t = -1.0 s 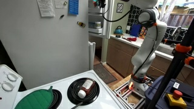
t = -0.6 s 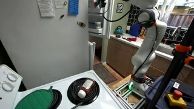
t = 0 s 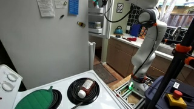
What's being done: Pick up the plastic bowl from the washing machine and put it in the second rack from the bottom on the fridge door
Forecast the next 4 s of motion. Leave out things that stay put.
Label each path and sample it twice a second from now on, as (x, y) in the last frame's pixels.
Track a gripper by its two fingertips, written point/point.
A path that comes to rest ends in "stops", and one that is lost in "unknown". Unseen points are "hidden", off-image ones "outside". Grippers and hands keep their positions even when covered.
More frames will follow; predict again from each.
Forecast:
gripper: (102, 6)/(98, 0) (105, 5)/(100, 1) (106, 7)/(100, 2) (107, 7)/(101, 1) (110, 9)/(103, 4) (113, 10)/(106, 5) stops

